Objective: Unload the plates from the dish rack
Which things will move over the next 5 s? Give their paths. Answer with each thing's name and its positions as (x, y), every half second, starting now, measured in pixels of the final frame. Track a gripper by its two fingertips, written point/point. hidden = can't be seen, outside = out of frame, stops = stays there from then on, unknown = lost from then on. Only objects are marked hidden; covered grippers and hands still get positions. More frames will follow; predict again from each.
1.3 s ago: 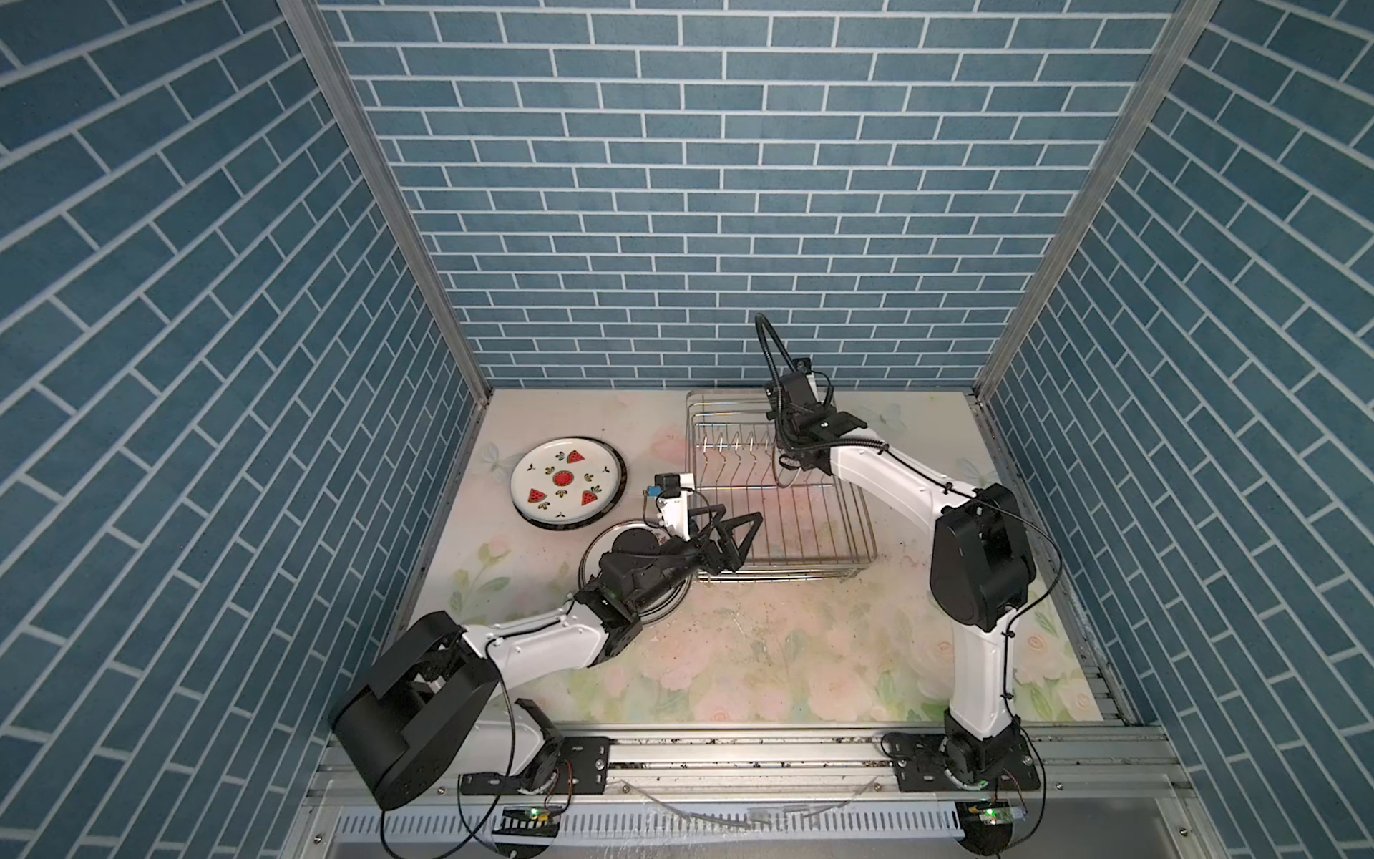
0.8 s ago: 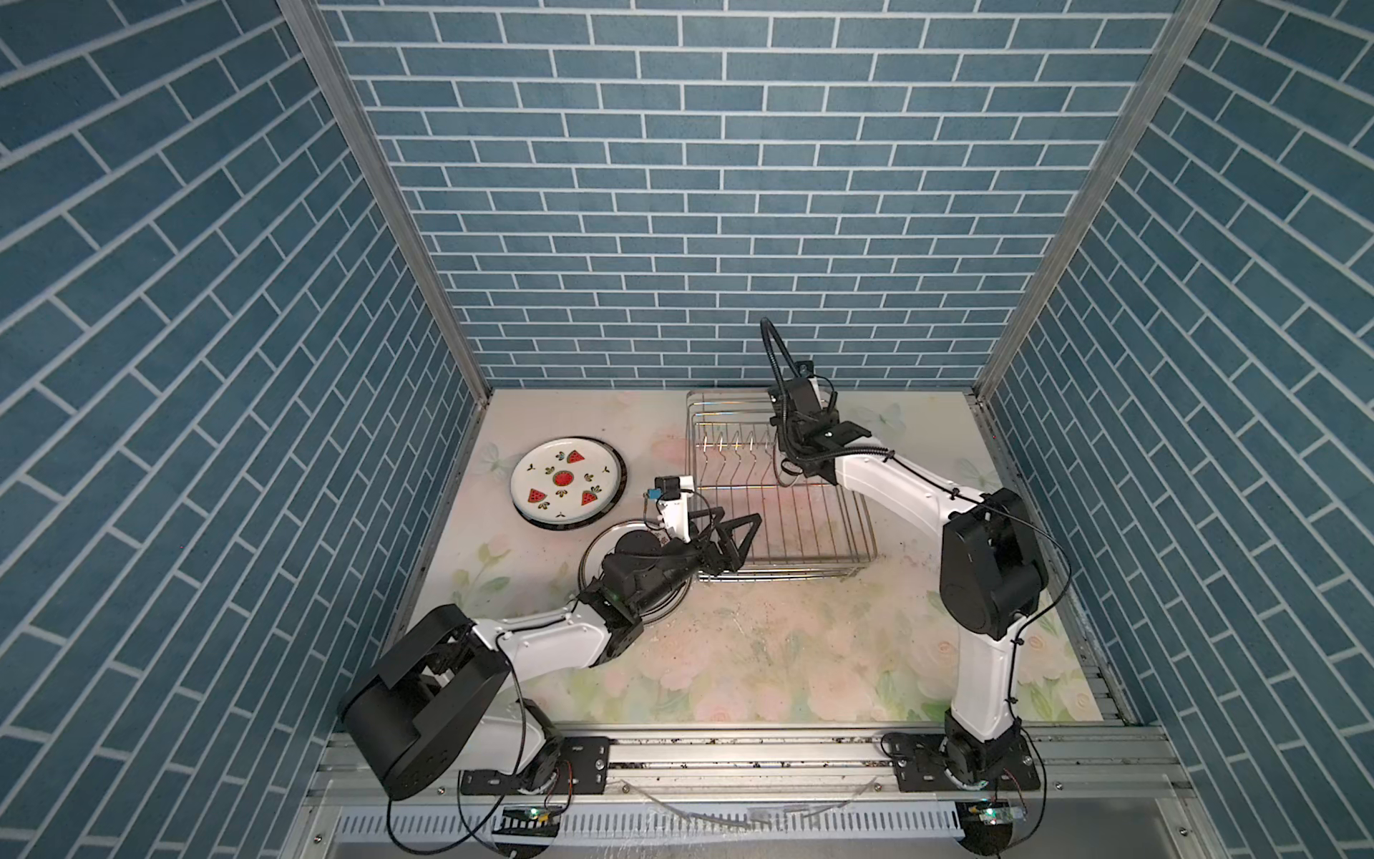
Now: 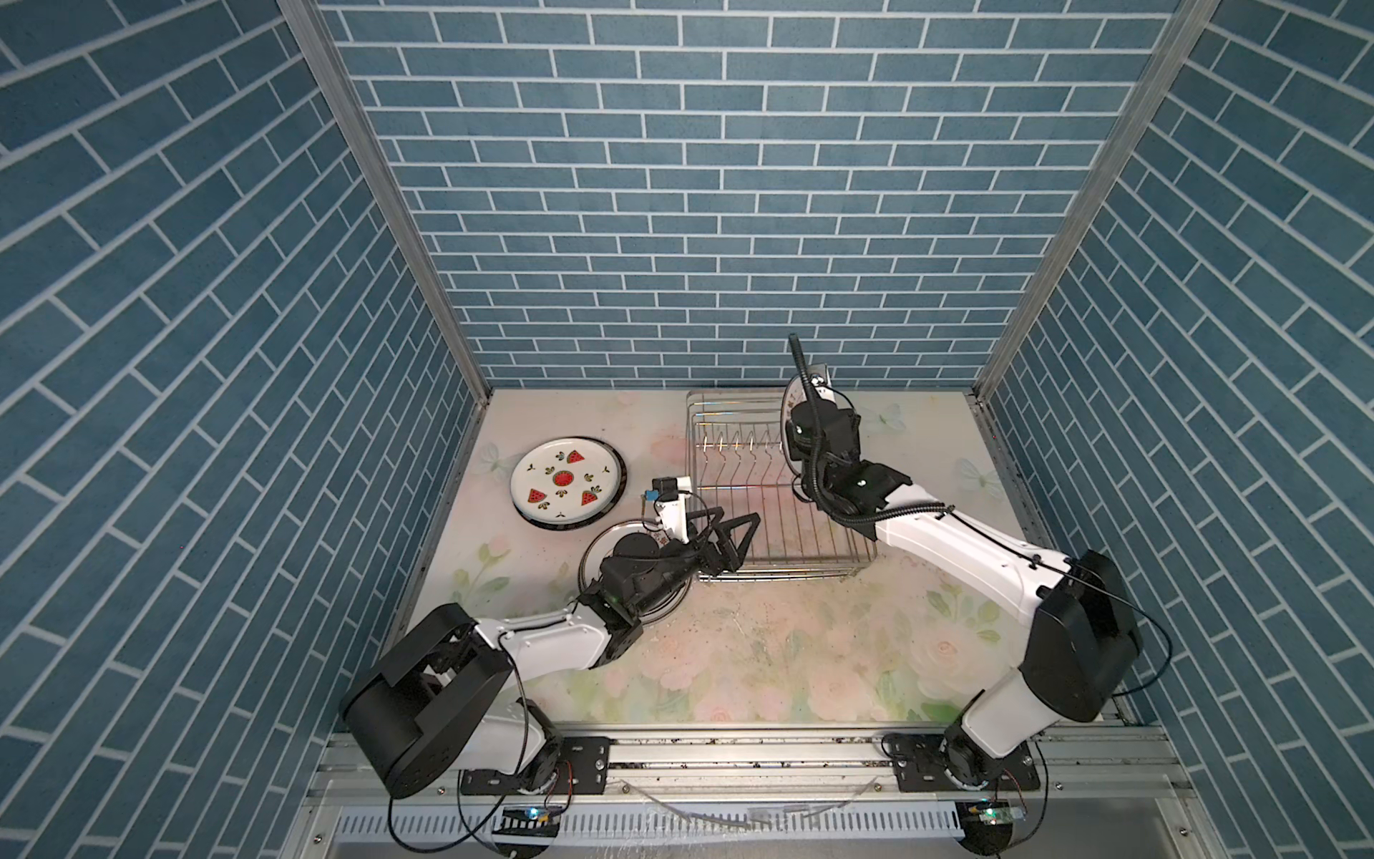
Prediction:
white plate with orange sunburst: (803, 427) (801, 440) (777, 494) (763, 506) (756, 512) (754, 517) (733, 515) (683, 506) (642, 521) (612, 533) (606, 560)
robot's left gripper: (724, 510)/(758, 518) (715, 518)/(747, 524) (704, 518)/(734, 525) (708, 526)/(718, 527) (709, 527)/(711, 527) (709, 535)/(711, 535) (700, 536)/(702, 535) (641, 530)/(643, 529) (605, 552)/(607, 550) (580, 564)/(582, 562) (579, 595)/(581, 592)
robot's right gripper: (821, 406)/(825, 405) (835, 422)/(840, 421) (820, 471)/(822, 470) (802, 484)/(805, 483) (795, 487)/(797, 486) (775, 493)/(790, 486) (768, 496)/(790, 485) (772, 496)/(799, 484) (731, 516)/(761, 498) (715, 520)/(749, 502) (709, 520)/(744, 502)

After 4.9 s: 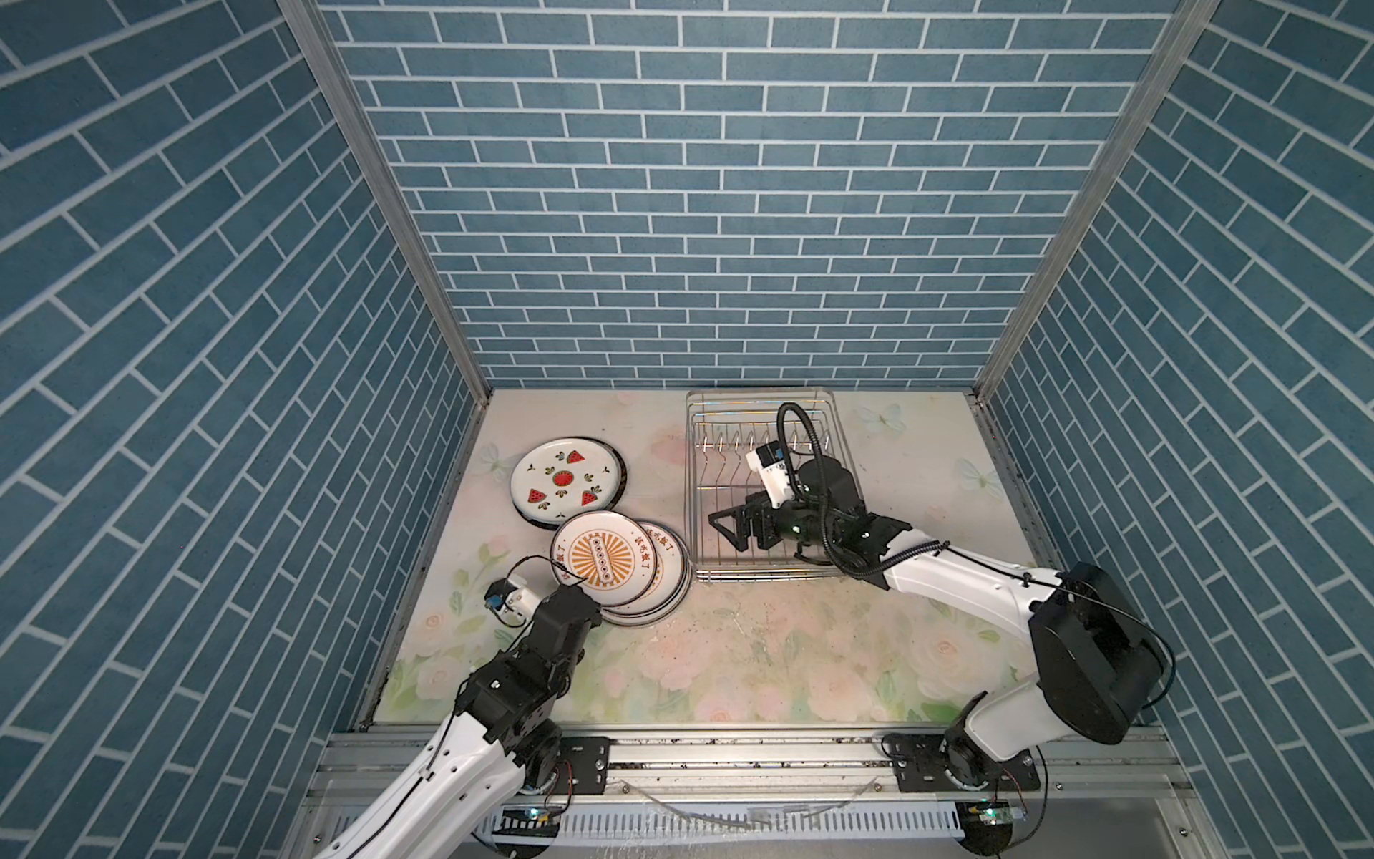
robot's left gripper: (577, 591)/(579, 588) (592, 597)/(593, 594) (600, 601)/(604, 592) (598, 605)/(606, 582) (593, 610)/(601, 586) (588, 611)/(601, 580) (565, 566)/(605, 527) (532, 491)/(591, 471) (505, 512)/(561, 500) (495, 522)/(549, 506) (510, 509)/(564, 498)
robot's right gripper: (710, 519)/(745, 502) (704, 521)/(740, 502) (678, 552)/(711, 519) (677, 560)/(711, 525) (674, 560)/(708, 524) (675, 550)/(711, 515) (760, 475)/(811, 458) (884, 469)/(942, 476) (918, 491)/(972, 497) (923, 497)/(976, 503) (924, 504)/(977, 512)

